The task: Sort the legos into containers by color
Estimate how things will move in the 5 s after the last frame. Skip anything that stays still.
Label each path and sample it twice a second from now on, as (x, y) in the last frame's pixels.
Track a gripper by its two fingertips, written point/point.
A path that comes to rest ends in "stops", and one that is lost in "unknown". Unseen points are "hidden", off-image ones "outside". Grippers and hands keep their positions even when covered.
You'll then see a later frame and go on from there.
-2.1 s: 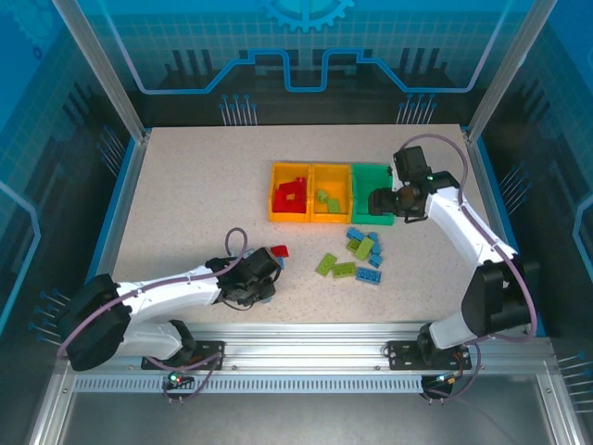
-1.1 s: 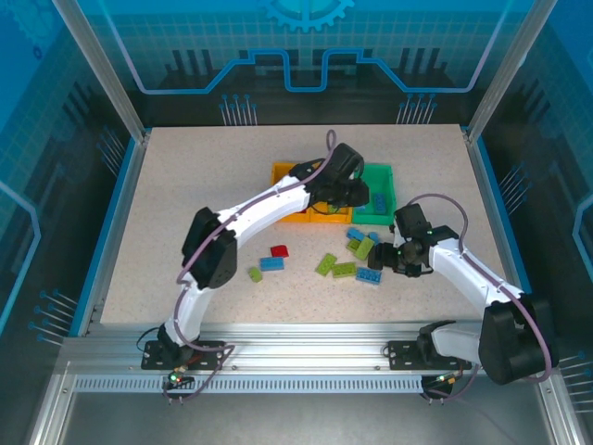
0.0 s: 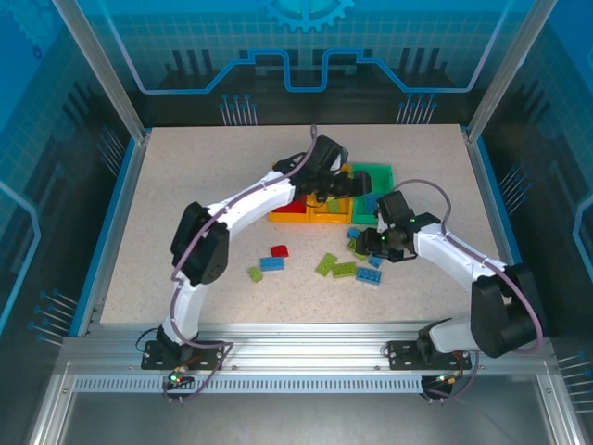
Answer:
green lego brick: (364, 248) (364, 248) (363, 248) (349, 222) (335, 197) (332, 199) (332, 201) (332, 201) (332, 201) hidden (332, 201)
blue lego brick: (271, 263) (271, 263) (271, 263) (271, 263) (271, 263) (271, 263) (271, 264) (276, 260) (284, 253) hidden (368, 199)
robot's left gripper: (338, 194)/(366, 189) (299, 208)/(326, 199) (289, 208)/(317, 198) (281, 213)/(309, 203) (258, 227)/(287, 218) (247, 260)/(278, 254) (254, 264)/(285, 262) (262, 265)/(284, 265) (273, 258)/(292, 258) (330, 204)/(349, 204) (362, 199)/(378, 197)
robot's right gripper: (360, 248)/(377, 252) (352, 243)/(367, 245) (355, 248)/(368, 248) (358, 241)/(363, 240) (335, 200)/(340, 200) (326, 188)/(337, 188) (330, 188)/(356, 187) (381, 187)/(408, 192) (390, 197)/(417, 204) (400, 209)/(427, 218) (405, 217)/(431, 228)

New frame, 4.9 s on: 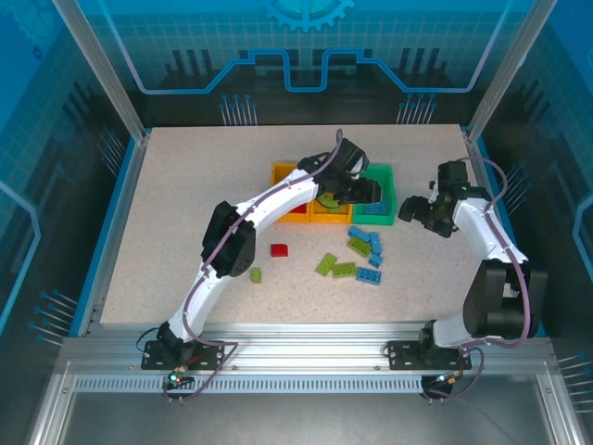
small red lego brick: (279, 250) (279, 250) (279, 250) (279, 250) (279, 250) (280, 251) (286, 255) (292, 261) (292, 257) (294, 246) (295, 234)
robot's left gripper: (359, 200)/(375, 199) (363, 192)/(389, 183) (351, 188)/(378, 179) (267, 243)/(299, 241) (264, 252)/(293, 250) (272, 247)/(290, 246) (275, 246)/(289, 245) (283, 223)/(300, 222) (276, 256)/(302, 256) (284, 263)/(298, 263) (287, 252)/(297, 252)
robot's right gripper: (405, 216)/(430, 227) (404, 218)/(428, 229) (383, 218)/(407, 225) (366, 221)/(392, 225) (370, 225)/(397, 229) (376, 231)/(402, 235) (372, 255)/(397, 257) (370, 263)/(395, 265) stops

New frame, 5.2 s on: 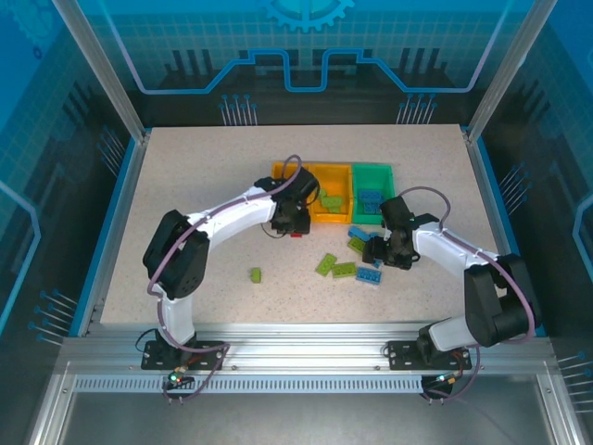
small red lego brick: (296, 230) (290, 200) (288, 197) (287, 198) (287, 198) (287, 198) (287, 198) (287, 198) hidden (287, 198) (286, 198)
small green lego brick: (256, 275) (256, 275) (256, 275) (256, 275) (256, 275) (256, 275) hidden (259, 271) hidden hidden (335, 197)
small blue lego brick: (375, 261) (378, 261) hidden hidden hidden (373, 190) hidden (374, 190) stops
robot's left gripper: (291, 230)/(301, 230) (288, 197)/(298, 196) (284, 194)/(301, 194) (271, 198)/(302, 197) (245, 243)/(277, 241) (240, 278)/(271, 277) (247, 281)/(269, 280) (263, 269)/(271, 269) (311, 207)/(319, 208) (319, 193)/(331, 193) (313, 191)/(343, 189)
robot's right gripper: (369, 259)/(391, 263) (370, 260)/(387, 264) (376, 258)/(386, 260) (378, 216)/(388, 218) (371, 191)/(380, 192) (364, 185)/(388, 188) (372, 197)/(399, 201) (381, 222)/(408, 226) (379, 240)/(404, 246) (373, 240)/(392, 245) (376, 245)/(385, 247)

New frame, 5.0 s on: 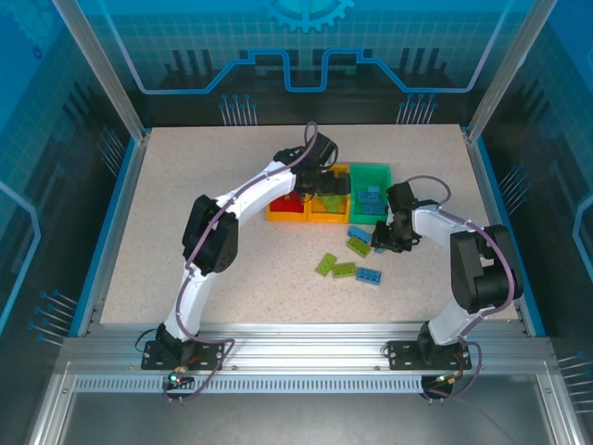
green lego brick: (359, 247) (359, 247) (359, 247) (359, 247) (359, 247) (359, 247) (354, 246) (349, 246) stops
small blue lego brick: (373, 190) (373, 190) hidden hidden hidden hidden hidden hidden (373, 179) hidden (373, 177)
blue lego brick: (380, 242) (383, 228) (376, 191) (370, 185) (369, 182) hidden hidden (369, 177) stops
blue lego brick: (359, 235) (359, 235) (359, 235) (359, 235) (359, 235) hidden hidden hidden hidden (381, 192) hidden
robot's left gripper: (313, 191)/(343, 189) (297, 211)/(327, 210) (292, 239)/(322, 239) (294, 241)/(325, 242) (288, 249)/(319, 249) (278, 254)/(309, 254) (278, 254)/(309, 253) (282, 249)/(314, 249) (314, 236)/(345, 238) (332, 241)/(360, 245) (339, 246)/(352, 249)
robot's right gripper: (376, 245)/(385, 247) (383, 231)/(390, 232) (371, 199)/(377, 201) (359, 192)/(380, 196) (356, 221)/(375, 220) (353, 237)/(370, 234) (360, 238)/(367, 236) (366, 236)/(372, 235) (376, 197)/(381, 197) (372, 189)/(392, 190) (378, 186)/(403, 189)

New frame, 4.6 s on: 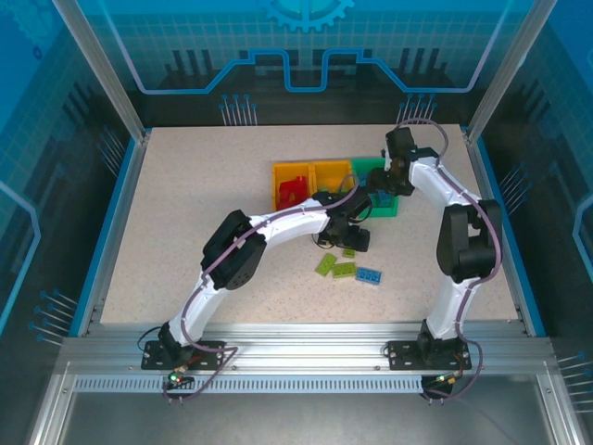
green lego brick: (349, 246) (345, 245) hidden (322, 186) stops
small green lego brick: hidden hidden hidden (344, 193) (343, 200) (343, 205) stops
blue lego brick: (368, 275) (368, 275) (368, 275) (368, 275) (368, 275) (368, 275) (368, 274) (367, 277) (365, 282) (366, 276) (375, 231)
robot's left gripper: (332, 243)/(359, 248) (340, 247)/(351, 249) (336, 229)/(346, 231) (326, 182)/(337, 182) (316, 182)/(345, 184) (299, 197)/(330, 201) (287, 224)/(318, 228) (289, 225)/(320, 228) (289, 225)/(320, 228) (292, 229)/(323, 234) (316, 242)/(341, 263)
robot's right gripper: (372, 188)/(394, 190) (379, 192)/(403, 196) (371, 244)/(395, 247) (372, 262)/(395, 280) (370, 269)/(383, 296) (368, 273)/(377, 300) (369, 268)/(377, 293) (372, 265)/(379, 290) (368, 268)/(375, 290) (374, 278)/(377, 286) (398, 234)/(401, 242)

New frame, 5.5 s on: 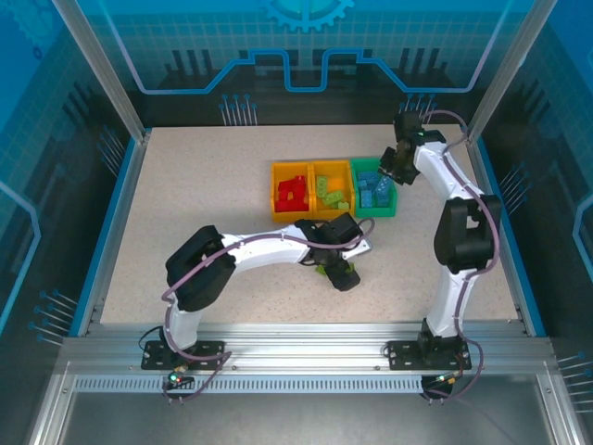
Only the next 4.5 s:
blue lego brick: (384, 184) (374, 181) stops
green lego brick: (343, 270) hidden hidden hidden hidden (323, 188) (326, 190) (329, 193) stops
green lego brick: (325, 264) (325, 264) (325, 264) (325, 264) (325, 264) (325, 264) (326, 264) (328, 264) (329, 264) (328, 204)
robot's left gripper: (334, 253)/(350, 280) (341, 256)/(354, 282) (344, 262)/(352, 281) (348, 270)/(351, 280) (351, 225)/(357, 233) (323, 171)/(331, 174) (317, 173)/(342, 176) (299, 167)/(331, 165) (246, 199)/(278, 193) (217, 235)/(249, 227)
robot's right gripper: (385, 173)/(392, 178) (373, 166)/(390, 170) (376, 160)/(399, 168) (392, 165)/(415, 176) (395, 191)/(418, 201) (363, 233)/(390, 236) (328, 261)/(355, 270) (314, 260)/(338, 271) (325, 264)/(334, 266) (331, 179)/(340, 180)

